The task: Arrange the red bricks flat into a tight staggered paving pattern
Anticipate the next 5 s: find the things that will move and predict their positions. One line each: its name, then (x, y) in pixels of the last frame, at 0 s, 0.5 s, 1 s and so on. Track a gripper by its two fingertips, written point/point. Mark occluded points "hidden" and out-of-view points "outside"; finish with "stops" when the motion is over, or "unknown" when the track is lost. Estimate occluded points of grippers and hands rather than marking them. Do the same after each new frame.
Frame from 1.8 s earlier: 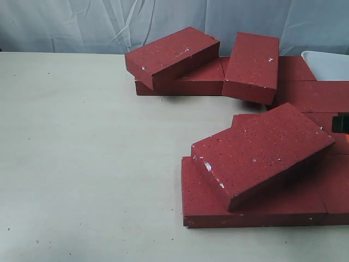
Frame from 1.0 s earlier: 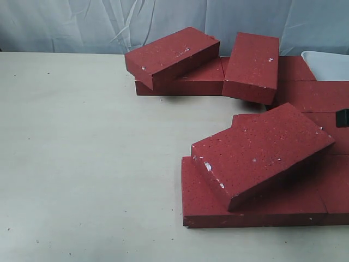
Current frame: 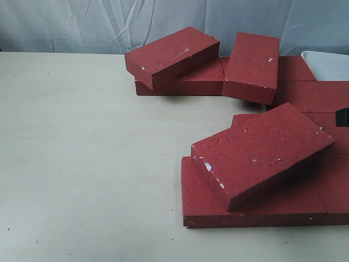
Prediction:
speckled red brick: (263, 156) (263, 156) (263, 156) (263, 156) (263, 156) (263, 156) (263, 156) (262, 156) (255, 158) (252, 161) (252, 161)
robot's left gripper: outside outside (6, 144)/(7, 144) (103, 165)/(103, 165) (164, 174)/(164, 174) (181, 190)/(181, 190) (197, 189)/(197, 189) (199, 181)/(199, 181) (191, 180)/(191, 180) (177, 176)/(177, 177) (170, 179)/(170, 179)
robot's right gripper: outside outside outside outside (345, 120)/(345, 120) outside (339, 130)/(339, 130) (330, 132)/(330, 132) (320, 141)/(320, 141) (324, 147)/(324, 147) (324, 129)/(324, 129)

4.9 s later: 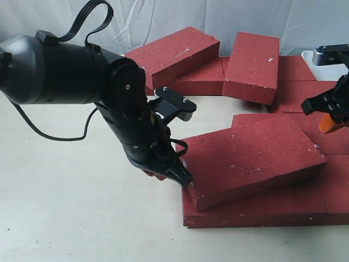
speckled red brick: (252, 161) (252, 161) (239, 163) (228, 153) (162, 149) (106, 144) (100, 140) (104, 144) stops
robot's left gripper: (167, 177)/(168, 178) (173, 180)/(173, 180) (168, 179)/(168, 179) (153, 170)/(154, 170) (89, 156)/(89, 157) (42, 150)/(42, 150) (42, 141)/(42, 141) (45, 150)/(46, 150) (38, 145)/(38, 145) (35, 143)/(36, 143) (41, 150)/(41, 150)
robot's right gripper: (326, 130)/(326, 130) (308, 143)/(308, 143) (290, 146)/(290, 146) (282, 133)/(282, 133) (225, 137)/(225, 137) (173, 137)/(173, 137) (163, 141)/(163, 141) (164, 139)/(164, 139) (172, 135)/(172, 135) (204, 112)/(204, 112) (287, 91)/(287, 91)

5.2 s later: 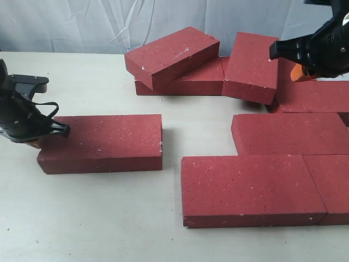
speckled red brick: (102, 144) (118, 142) (134, 140) (154, 140) (171, 141) (181, 140) (183, 140) (183, 140) (183, 137) (182, 133) (182, 129)
robot's left gripper: (44, 146)/(44, 146) (64, 139)/(64, 139) (82, 138)/(82, 138) (98, 135)/(98, 135) (118, 141)/(119, 141) (123, 138)/(123, 138) (126, 137)/(126, 137) (124, 137)/(124, 137) (123, 136)/(123, 136) (119, 129)/(119, 129) (130, 117)/(131, 117)
robot's right gripper: (296, 78)/(296, 78) (295, 75)/(295, 75) (295, 75)/(295, 75) (295, 75)/(295, 75) (295, 75)/(295, 75) (295, 74)/(295, 74) (270, 87)/(270, 87) (224, 127)/(224, 127) (219, 137)/(219, 137) (213, 126)/(213, 126) (208, 118)/(208, 118)

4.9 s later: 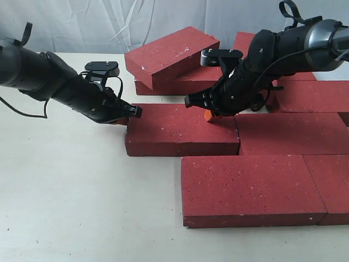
speckled red brick: (182, 130) (181, 127) (181, 127) (181, 127) (181, 127) (181, 127) (179, 117) (178, 111) (177, 105) stops
robot's left gripper: (128, 122)/(129, 122) (125, 118)/(125, 118) (97, 109)/(97, 109) (124, 137)/(125, 137) (139, 157)/(139, 157) (141, 152)/(141, 152) (139, 142)/(139, 142) (142, 136)/(142, 137) (141, 127)/(141, 127) (142, 123)/(142, 123) (139, 97)/(139, 97)
robot's right gripper: (208, 119)/(208, 119) (207, 113)/(207, 113) (213, 106)/(213, 106) (226, 133)/(226, 133) (228, 143)/(228, 143) (225, 146)/(225, 146) (221, 132)/(221, 132) (219, 128)/(219, 128) (217, 120)/(217, 120) (217, 112)/(217, 112) (219, 88)/(219, 88)

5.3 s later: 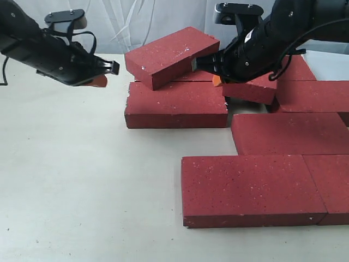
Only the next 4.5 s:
speckled red brick: (177, 105) (177, 105) (182, 105) (192, 105) (202, 105) (208, 105) (217, 104) (226, 104) stops
red brick: (251, 68) (251, 68) (251, 68) (251, 68) (251, 68) (252, 68) (257, 67) (262, 67) stops
robot's left gripper: (107, 84)/(107, 84) (106, 100)/(106, 100) (128, 106)/(128, 106) (137, 103)/(137, 103) (149, 100)/(149, 99) (156, 101)/(157, 101) (163, 102)/(163, 102) (178, 98)/(178, 98) (175, 103)/(175, 103) (156, 111)/(156, 111)
robot's right gripper: (217, 83)/(217, 83) (211, 88)/(211, 88) (267, 74)/(267, 74) stops

